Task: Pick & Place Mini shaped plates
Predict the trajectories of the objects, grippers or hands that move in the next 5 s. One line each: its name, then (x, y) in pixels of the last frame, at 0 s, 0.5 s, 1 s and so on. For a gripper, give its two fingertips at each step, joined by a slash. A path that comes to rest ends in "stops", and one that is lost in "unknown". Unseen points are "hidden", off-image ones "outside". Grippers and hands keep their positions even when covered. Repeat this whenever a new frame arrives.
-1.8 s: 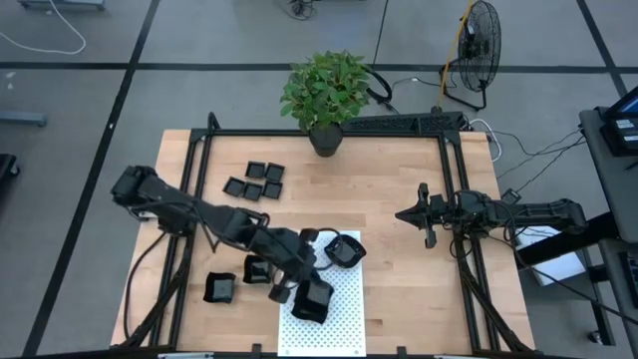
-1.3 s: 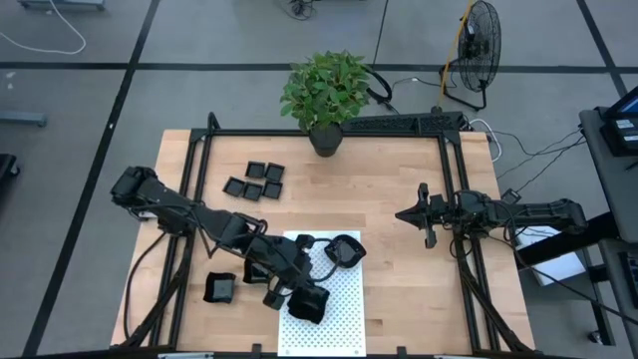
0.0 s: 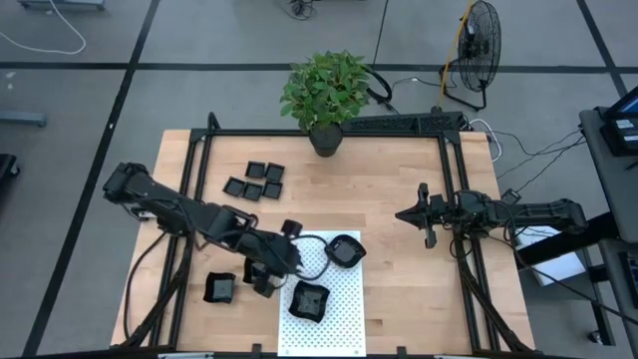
black wavy square plate: (258, 269) (258, 269) (258, 269) (258, 269) (258, 269) (258, 269) (259, 269) (259, 268) (260, 265) (263, 256) (264, 248)
robot's left gripper: (303, 264)/(301, 269) (269, 243)/(268, 247) (251, 235)/(252, 239) (254, 243)/(254, 246) (261, 251)/(261, 258) (258, 251)/(258, 261) (258, 253)/(258, 259) (258, 256)/(258, 257) (259, 256)/(259, 256) (260, 243)/(260, 243) (261, 234)/(261, 234)

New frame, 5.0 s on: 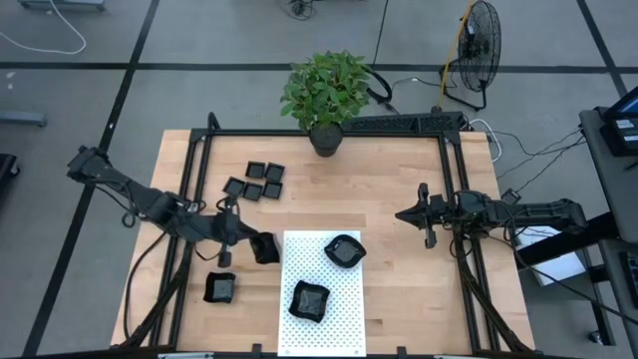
black wavy square plate: (264, 248) (273, 263) (289, 288) (311, 300) stops
robot's left gripper: (261, 234)/(261, 234) (268, 246)/(267, 246) (287, 267)/(287, 268) (312, 282)/(312, 283) (314, 284)/(313, 286) (301, 283)/(300, 285) (255, 268)/(254, 270) (220, 256)/(222, 264) (217, 257)/(218, 267) (223, 265)/(223, 274) (229, 269)/(230, 277)

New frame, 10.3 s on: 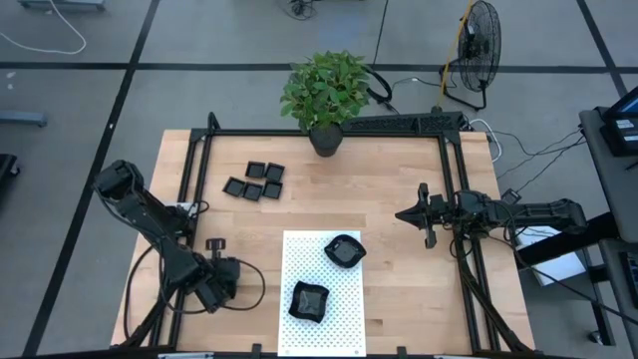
black wavy square plate: (221, 284) (242, 282) (274, 294) (301, 294) (307, 312) (309, 309) stops
robot's left gripper: (226, 269)/(226, 269) (246, 269)/(246, 269) (274, 280)/(274, 280) (301, 277)/(300, 277) (309, 293)/(309, 294) (311, 289)/(309, 294) (301, 278)/(299, 284) (262, 199)/(264, 204) (227, 159)/(239, 168) (220, 174)/(230, 179) (221, 180)/(230, 184)

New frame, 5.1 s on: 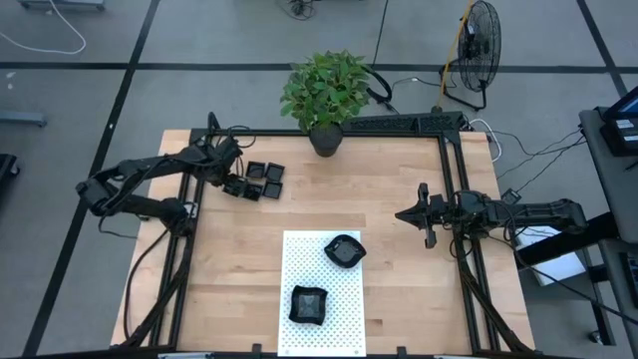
small black square dish: (234, 186) (233, 184) (233, 182) (238, 174) (257, 181) (278, 200) (289, 227) (301, 254) (302, 259) stops
robot's left gripper: (221, 181)/(230, 185) (225, 181)/(230, 183) (227, 179)/(227, 179) (232, 169)/(232, 169) (252, 169)/(252, 170) (269, 195)/(269, 196) (287, 226)/(287, 227) (301, 251)/(301, 251) (301, 250)/(301, 250) (302, 247)/(302, 250) (265, 184)/(271, 194)

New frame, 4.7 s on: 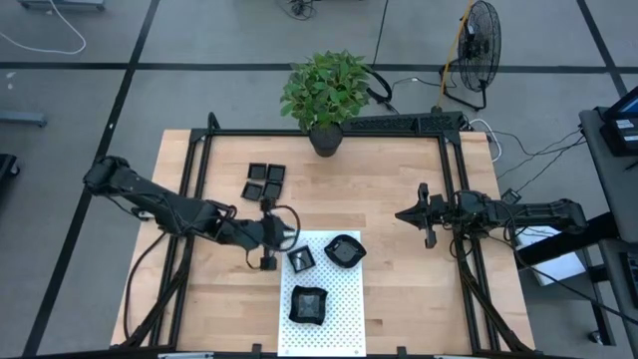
robot's left gripper: (297, 229)/(297, 233) (244, 169)/(255, 179) (233, 179)/(243, 184) (236, 183)/(245, 187) (238, 185)/(247, 189) (238, 184)/(247, 189) (239, 186)/(248, 190) (241, 185)/(250, 189) (245, 188)/(248, 189) (245, 185)/(245, 185) (259, 182)/(260, 183)

